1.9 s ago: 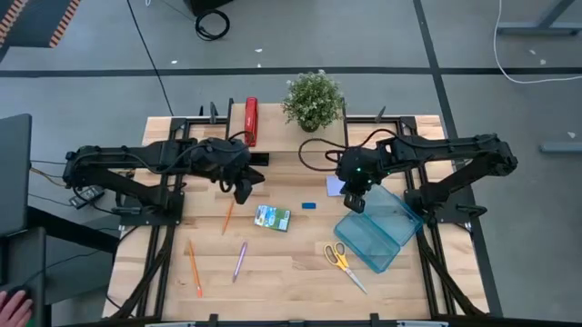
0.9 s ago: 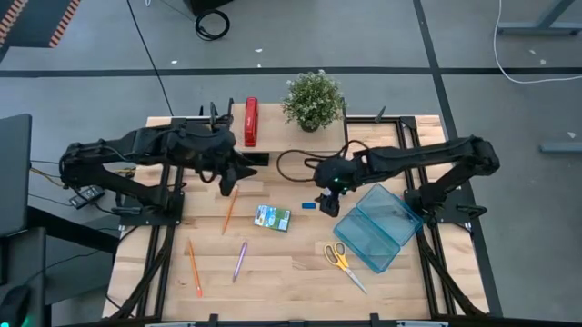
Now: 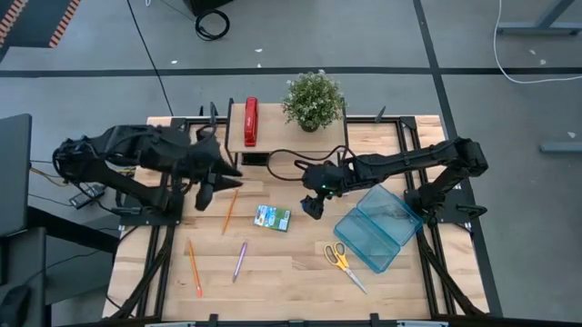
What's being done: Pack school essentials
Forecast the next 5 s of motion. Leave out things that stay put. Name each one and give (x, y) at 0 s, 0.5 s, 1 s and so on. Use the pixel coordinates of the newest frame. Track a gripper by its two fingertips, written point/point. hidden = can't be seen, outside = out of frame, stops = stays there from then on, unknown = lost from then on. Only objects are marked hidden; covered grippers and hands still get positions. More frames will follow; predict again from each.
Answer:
purple pen: (240, 262) (240, 262) (240, 262) (240, 262) (240, 262) (240, 262) (237, 262) (242, 261) (256, 261) stops
robot's left gripper: (242, 176)/(242, 185) (243, 208)/(243, 218) (290, 208)/(290, 225) (250, 229)/(260, 240) (237, 251)/(248, 257) (239, 244)/(250, 248) (239, 245)/(242, 246) (248, 239)/(250, 241) (284, 219)/(284, 220) (262, 238)/(267, 246) (270, 253)/(277, 260)
robot's right gripper: (302, 203)/(309, 187) (316, 198)/(323, 183) (363, 190)/(368, 175) (375, 189)/(381, 174) (377, 189)/(380, 171) (377, 191)/(381, 174) (377, 189)/(381, 172) (376, 188)/(381, 171) (379, 187)/(385, 172) (383, 183)/(390, 169) (388, 185)/(393, 168)

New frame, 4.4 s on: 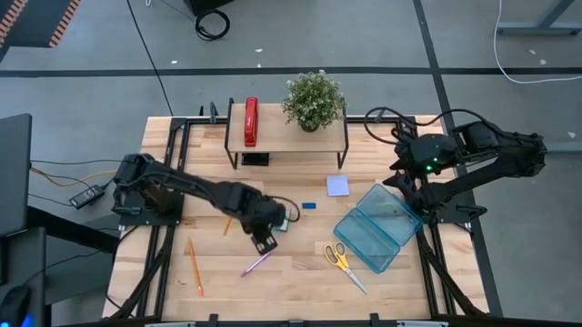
robot's left gripper: (262, 234)/(265, 240) (268, 251)/(276, 259) (267, 253)/(271, 258) (270, 250)/(273, 259) (263, 256)/(263, 267) (267, 252)/(267, 262) (268, 259)/(268, 265) (266, 259)/(266, 266) (266, 257)/(266, 260) (274, 252)/(274, 256) (310, 233)/(310, 237)

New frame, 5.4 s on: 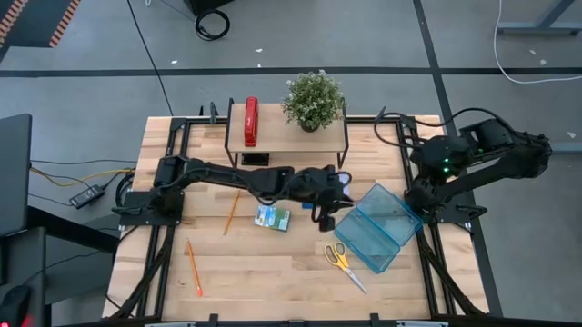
purple pen: hidden hidden (356, 243) (364, 237) (364, 237) (364, 237) (364, 237) (362, 241) (344, 228) (318, 245) (309, 274)
translucent blue pencil case: (378, 228) (378, 228) (378, 228) (378, 228) (378, 228) (377, 229) (376, 229) (367, 235) (343, 223) (316, 239) (309, 271)
robot's left gripper: (353, 203)/(353, 206) (366, 223)/(365, 227) (356, 232)/(354, 239) (345, 207)/(346, 218) (306, 197)/(308, 203) (271, 204)/(272, 208) (259, 200)/(260, 204) (258, 201)/(259, 203) (259, 201)/(259, 203) (255, 203)/(256, 205) (248, 179)/(249, 181)
robot's right gripper: (406, 197)/(413, 185) (407, 195)/(416, 187) (403, 195)/(414, 187) (398, 200)/(408, 191) (372, 220)/(382, 209) (370, 235)/(379, 221) (365, 232)/(374, 221) (361, 230)/(362, 228) (336, 219)/(336, 218) (307, 235)/(307, 233) (300, 267)/(300, 265)

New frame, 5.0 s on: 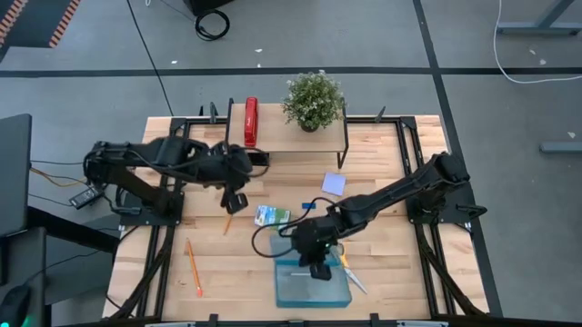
purple pen: (309, 274) (302, 270) (301, 266) (300, 261) stops
translucent blue pencil case: (310, 271) (298, 268) (297, 262) (296, 256) stops
green and blue crayon box: (272, 217) (272, 216) (270, 206) (269, 195) stops
robot's right gripper: (300, 266)/(300, 264) (291, 267)/(291, 266) (285, 240)/(285, 238) (289, 237)/(290, 228) (309, 205)/(310, 193) (310, 210)/(311, 198) (310, 206)/(312, 195) (307, 213)/(309, 202) (312, 213)/(312, 211) (310, 201)/(310, 201) (318, 213)/(318, 206)

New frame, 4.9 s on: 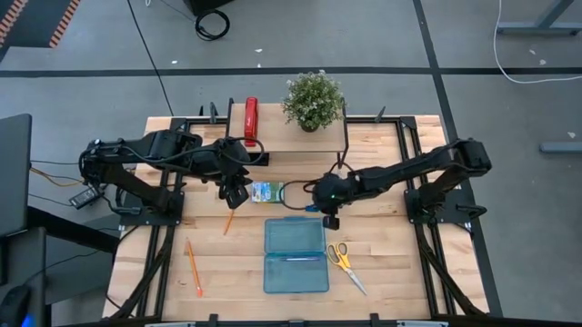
small blue eraser: (312, 208) (312, 208) (311, 209) (312, 202) (317, 233) (314, 259) (313, 268) (315, 266) stops
robot's left gripper: (249, 174)/(252, 182) (248, 174)/(252, 182) (248, 174)/(252, 182) (248, 174)/(252, 182) (249, 172)/(253, 180) (253, 167)/(256, 175) (254, 165)/(257, 174) (238, 172)/(243, 180) (225, 195)/(233, 201) (236, 212)/(245, 214) (231, 209)/(240, 211)
robot's right gripper: (316, 210)/(317, 205) (314, 217)/(315, 207) (317, 212)/(318, 208) (315, 203)/(317, 199) (320, 237)/(319, 233) (314, 262)/(314, 257) (317, 276)/(317, 270) (316, 253)/(319, 242) (334, 193)/(340, 184) (350, 199)/(352, 189) (364, 194)/(366, 184)

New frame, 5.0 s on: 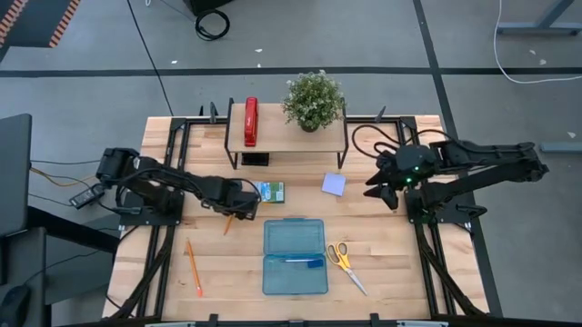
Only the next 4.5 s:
orange pencil: (232, 210) (232, 210) (231, 209) (231, 209) hidden hidden (292, 243) (296, 265) (298, 274) (297, 274)
robot's left gripper: (231, 209)/(240, 212) (233, 203)/(240, 205) (232, 204)/(237, 206) (234, 205)/(235, 205) (246, 201)/(247, 202) (273, 198)/(274, 199) (301, 236)/(301, 238) (300, 262)/(301, 265) (297, 256)/(302, 265) (256, 245)/(264, 248)
robot's right gripper: (364, 194)/(366, 185) (363, 192)/(366, 182) (363, 192)/(366, 182) (363, 191)/(366, 181) (363, 190)/(366, 179) (364, 190)/(366, 179) (364, 189)/(366, 178) (365, 190)/(367, 178) (366, 188)/(369, 177) (366, 184)/(369, 173)

